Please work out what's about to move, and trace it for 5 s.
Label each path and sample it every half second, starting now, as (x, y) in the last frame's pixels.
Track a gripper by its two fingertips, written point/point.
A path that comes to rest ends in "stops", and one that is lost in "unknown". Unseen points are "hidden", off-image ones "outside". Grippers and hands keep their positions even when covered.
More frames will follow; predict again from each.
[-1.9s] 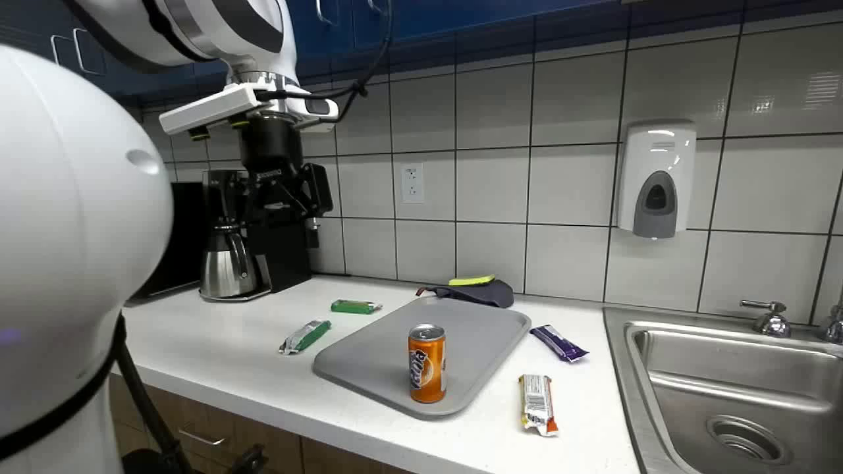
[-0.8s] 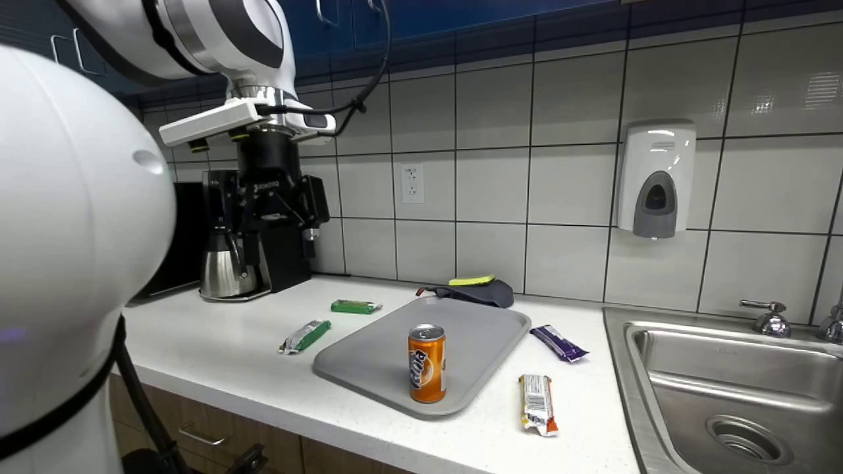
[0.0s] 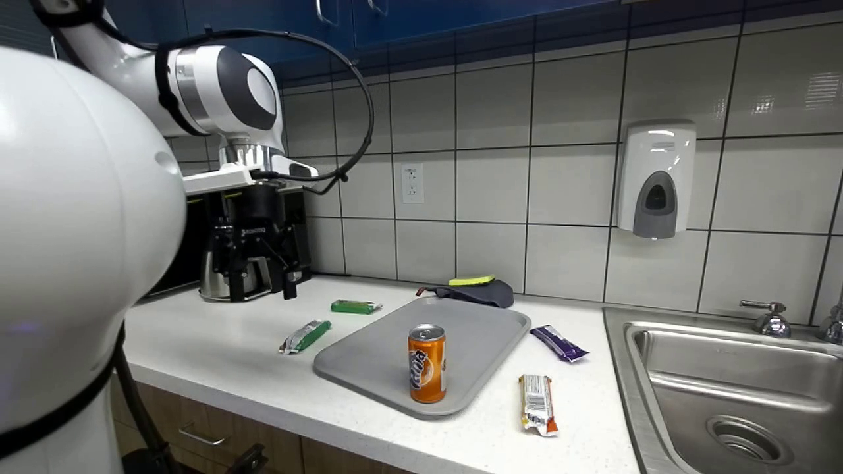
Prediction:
green and silver snack bar: (304, 337) (304, 337) (304, 337) (304, 337) (304, 337) (304, 337) (305, 337) (307, 337) (308, 337) (317, 325) (327, 311)
gripper: (291, 297)/(240, 300) (286, 309)/(242, 309) (286, 320)/(249, 316) (293, 328)/(260, 325) (301, 331)/(270, 328) (315, 328)/(280, 327) (325, 330)/(286, 331) (323, 332)/(291, 333) (315, 335)/(299, 336) (315, 333)/(299, 333) (321, 309)/(305, 309)

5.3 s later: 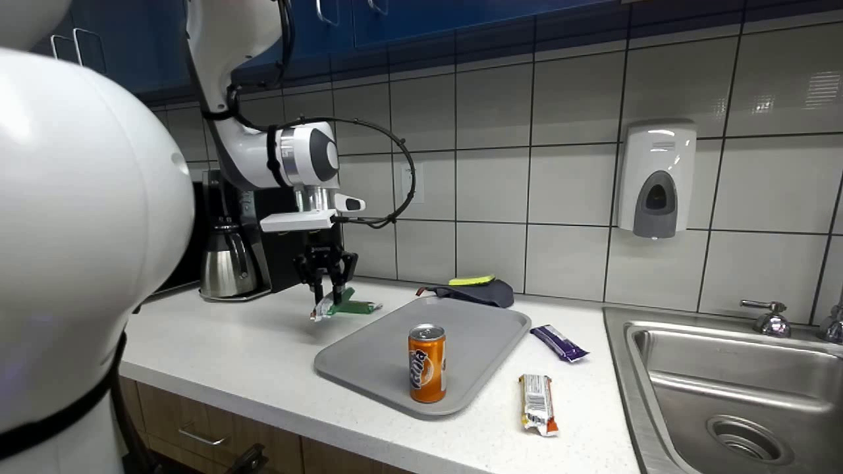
green and silver snack bar: (332, 304) (350, 315) (356, 328) (358, 338) (359, 349) stops
gripper: (337, 303)/(321, 303) (357, 315)/(341, 315) (359, 327)/(344, 327) (363, 337)/(347, 336) (364, 348)/(348, 347) (366, 348)/(345, 345) (370, 327)/(334, 324) (363, 299)/(328, 297) (360, 293)/(326, 291) stops

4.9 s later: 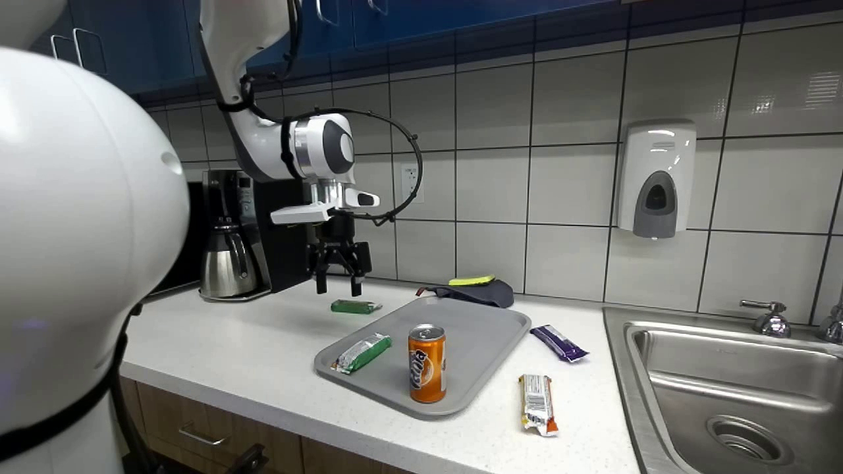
gripper: (357, 295)/(323, 293) (349, 295)/(318, 293) (347, 294)/(320, 289) (354, 302)/(332, 295) (355, 305)/(337, 297) (358, 305)/(344, 296) (357, 306)/(347, 296) (356, 309)/(351, 297) (355, 311)/(352, 299) (356, 313)/(354, 304) (357, 311)/(355, 306)

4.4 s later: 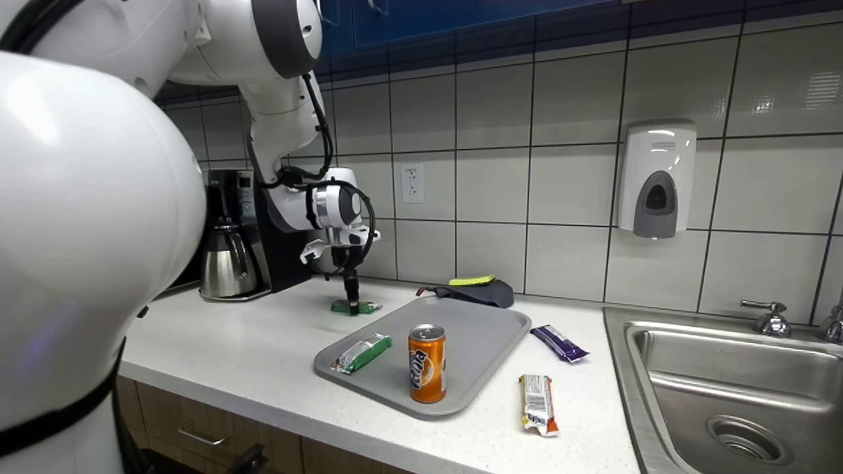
green snack bar: (356, 307) (354, 306) (352, 304) (357, 299) (363, 294) (370, 289) (385, 296) (400, 304) (410, 311) (413, 319) (415, 323)
gripper: (356, 313)/(353, 303) (357, 312)/(355, 306) (355, 310)/(353, 304) (353, 302)/(350, 297) (357, 294)/(355, 289) (373, 295)/(371, 290) (393, 304)/(390, 299) (408, 310)/(406, 304) (414, 320)/(412, 314) (417, 325)/(413, 316) (417, 323)/(409, 308)

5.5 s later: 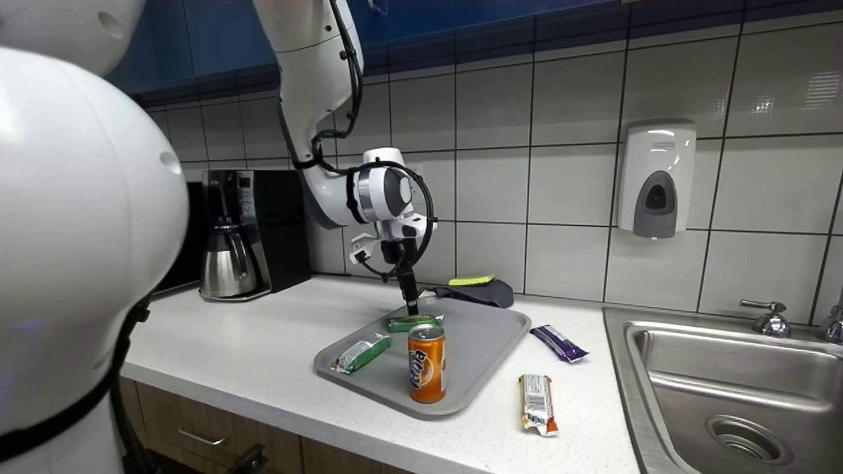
gripper: (415, 314)/(407, 299) (419, 300)/(410, 286) (419, 297)/(410, 283) (419, 298)/(410, 283) (423, 297)/(414, 283) (443, 293)/(434, 278) (467, 290)/(455, 275) (494, 290)/(476, 275) (519, 296)/(496, 281) (574, 295)/(536, 282) (597, 297)/(549, 287)

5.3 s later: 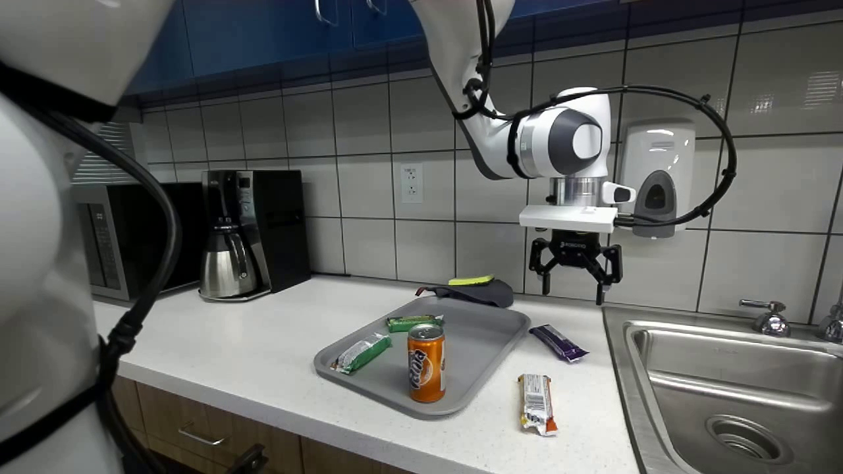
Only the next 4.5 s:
gripper: (599, 304)/(549, 296) (597, 314)/(547, 310) (593, 324)/(545, 322) (595, 324)/(547, 322) (589, 323)/(543, 324) (579, 328)/(535, 330) (580, 341)/(536, 344) (581, 342)/(538, 345) (570, 347)/(550, 349) (567, 341)/(554, 342)

